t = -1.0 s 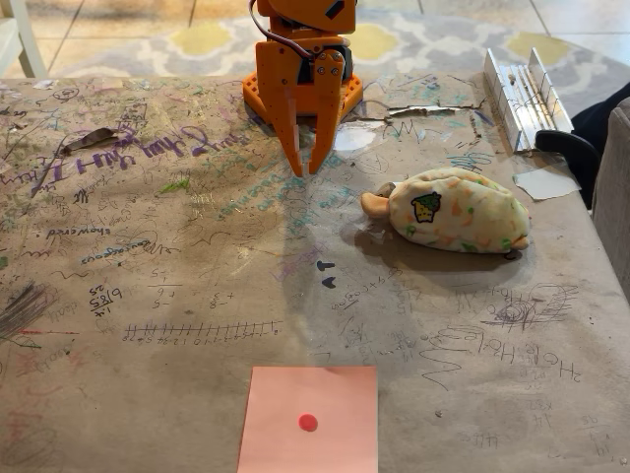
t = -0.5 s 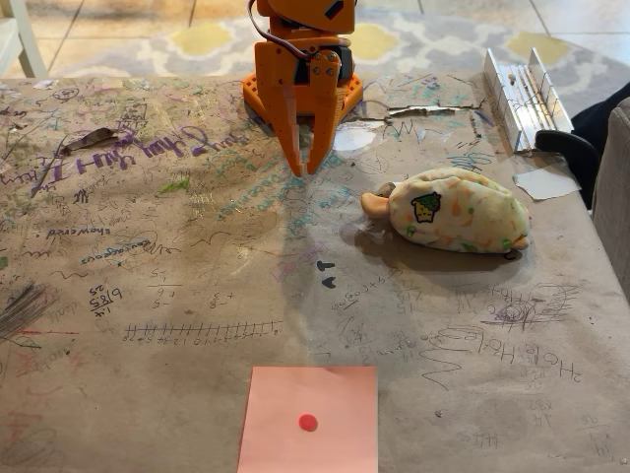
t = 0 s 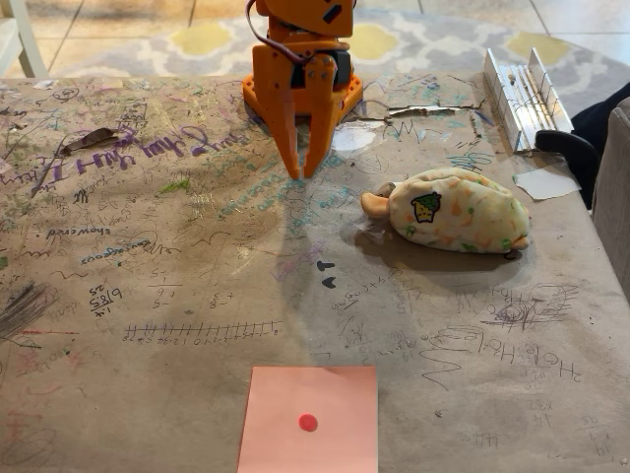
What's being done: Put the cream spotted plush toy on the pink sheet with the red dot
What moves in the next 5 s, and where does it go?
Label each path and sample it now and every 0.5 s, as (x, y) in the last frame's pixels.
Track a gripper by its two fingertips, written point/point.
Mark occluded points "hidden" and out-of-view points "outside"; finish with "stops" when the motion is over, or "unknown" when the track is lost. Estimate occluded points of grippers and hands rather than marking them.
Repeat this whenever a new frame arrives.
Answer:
cream spotted plush toy: (454, 211) (454, 211) (455, 209) (471, 210) (490, 210) (505, 211) (508, 210) (524, 207) (526, 203) (495, 205) (500, 8)
orange robot gripper: (294, 178)/(308, 177) (348, 167)/(393, 172) (384, 190)/(484, 175) outside outside outside (436, 147)/(471, 144) (468, 214)/(553, 197) (483, 222)/(559, 202) (468, 208)/(512, 195) outside

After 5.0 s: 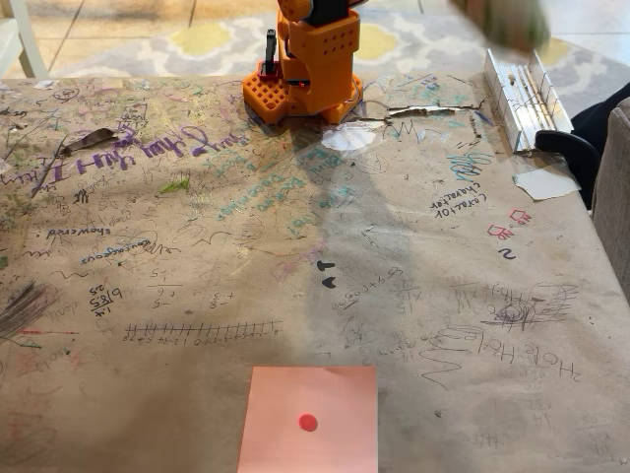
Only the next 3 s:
cream spotted plush toy: (500, 8) hidden hidden hidden (300, 455) stops
orange robot gripper: outside outside outside outside (253, 263)/(311, 285) (289, 208)/(322, 217) (318, 165)/(332, 163)

